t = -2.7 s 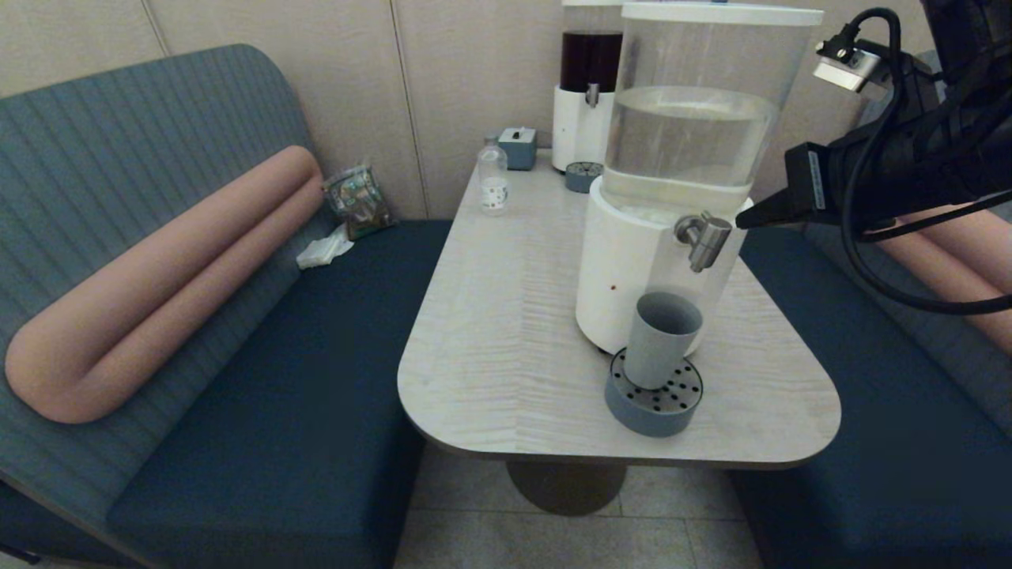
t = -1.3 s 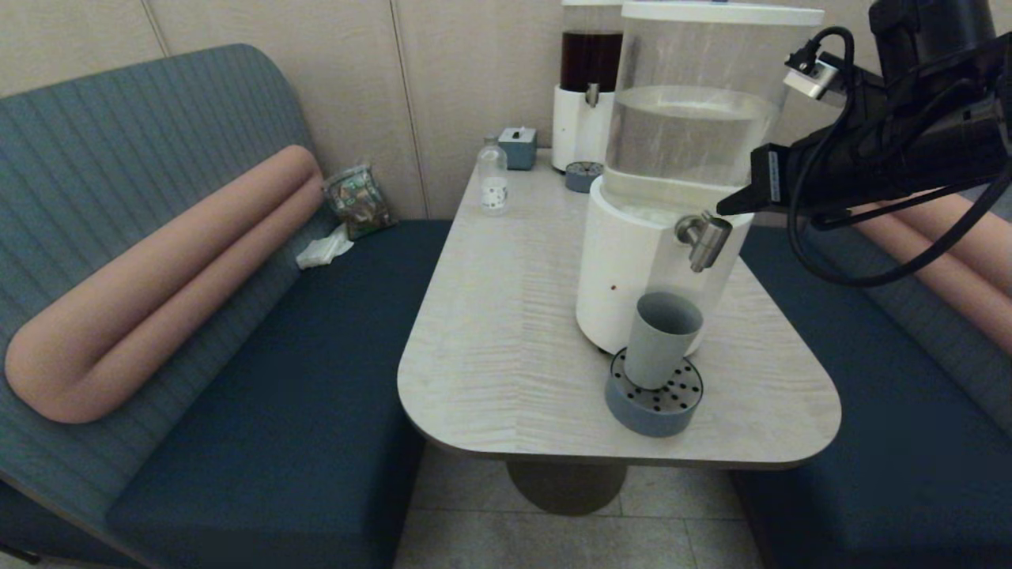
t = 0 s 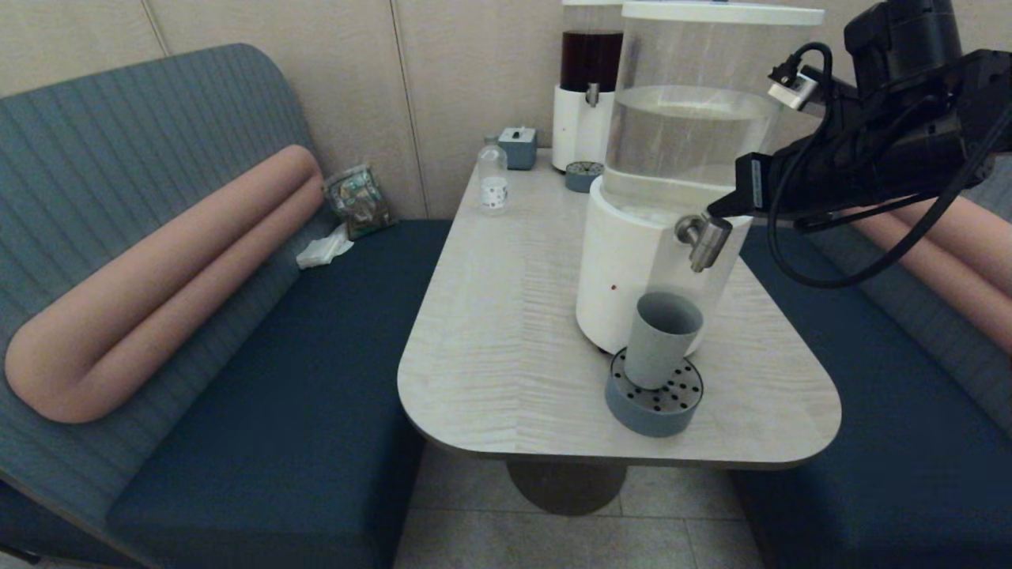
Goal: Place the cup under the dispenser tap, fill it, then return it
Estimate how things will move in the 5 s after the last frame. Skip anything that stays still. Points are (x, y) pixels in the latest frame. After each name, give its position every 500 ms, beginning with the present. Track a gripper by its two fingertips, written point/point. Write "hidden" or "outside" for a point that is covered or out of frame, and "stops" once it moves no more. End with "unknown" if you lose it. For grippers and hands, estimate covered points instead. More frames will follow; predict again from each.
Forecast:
right gripper: (707, 212)/(707, 207) (703, 210)/(703, 205) (701, 210)/(701, 205) (701, 208)/(701, 203) (698, 208)/(698, 203) (694, 210)/(694, 205) (684, 210)/(684, 205) (678, 211)/(678, 207) (673, 213)/(673, 208) stops

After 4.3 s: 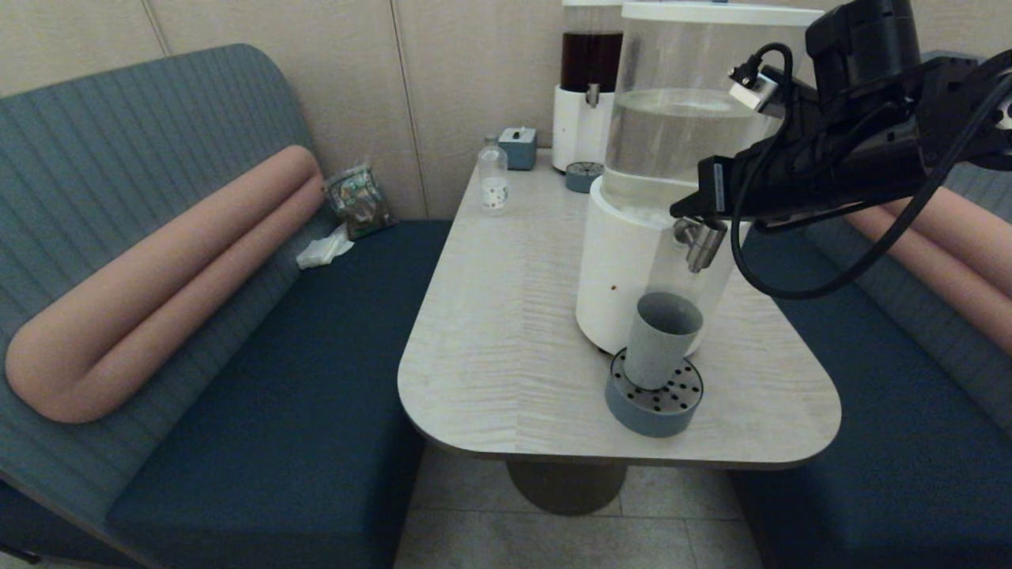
right gripper: (670, 213)/(670, 209) (669, 212)/(669, 208) (668, 211)/(668, 206) (683, 194)/(683, 188) (800, 196)/(800, 189) (966, 209)/(965, 201) outside outside (833, 130)/(833, 123) (760, 164)/(760, 159) (683, 202)/(684, 198)

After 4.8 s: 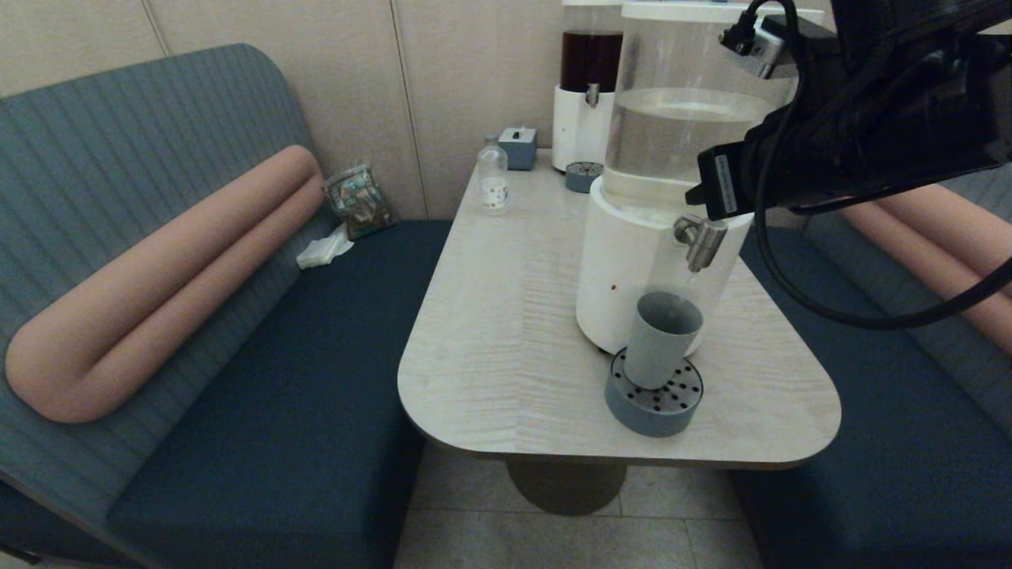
right gripper: (686, 199)/(686, 194) (679, 207)/(680, 202) (672, 215)/(673, 210) (669, 220)/(670, 215) (677, 217)/(678, 212) (683, 215)/(684, 210) (686, 215)/(687, 210) (768, 170)/(770, 164) (862, 118)/(864, 112) (957, 67)/(958, 59) outside

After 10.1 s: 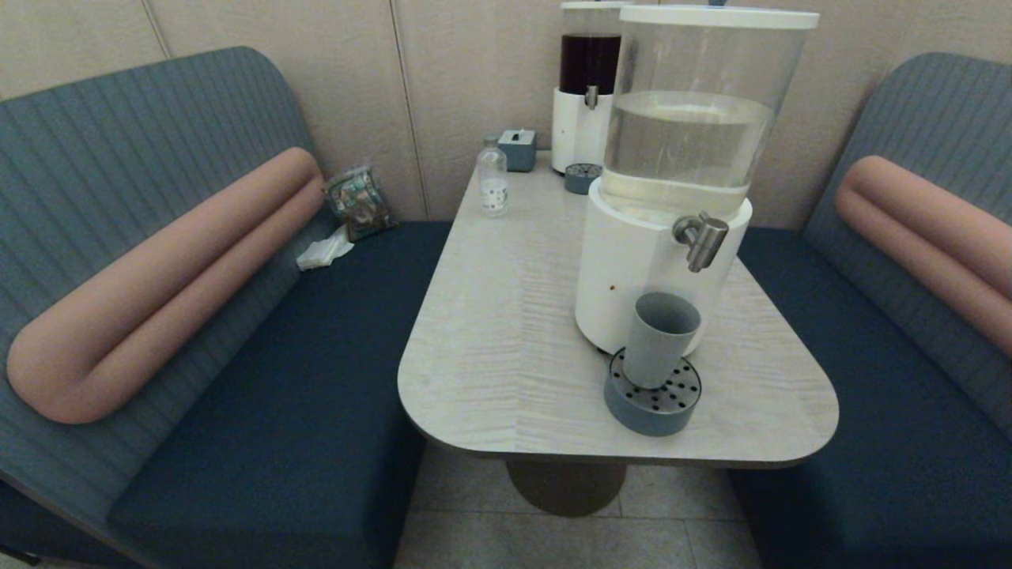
left gripper: outside (223, 285)/(237, 295) (355, 334)/(396, 360) (420, 374)/(470, 426) (460, 368)/(523, 424) (507, 380)/(582, 440) (550, 400)/(639, 473) (584, 429)/(685, 520) (609, 443)/(715, 539) (625, 432)/(731, 526) (634, 418)/(738, 512)

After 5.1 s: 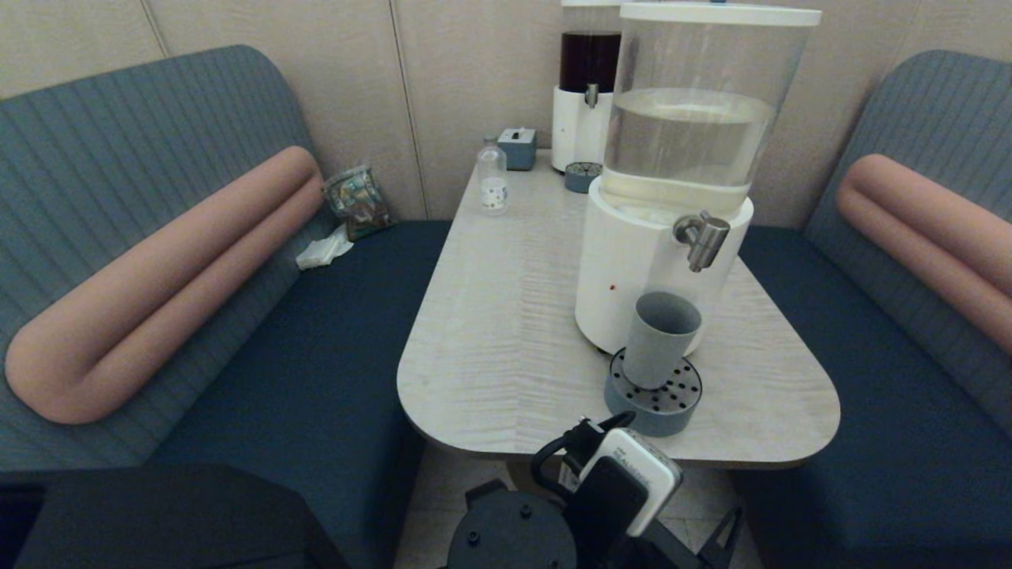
left gripper: (634, 416)/(738, 511) (642, 402)/(746, 490) (644, 388)/(748, 464) (634, 368)/(735, 432) (625, 351)/(727, 417) (629, 348)/(725, 404) (631, 348)/(724, 400) (623, 356)/(719, 413) (611, 368)/(711, 431) (599, 381)/(702, 450) (571, 405)/(681, 485)

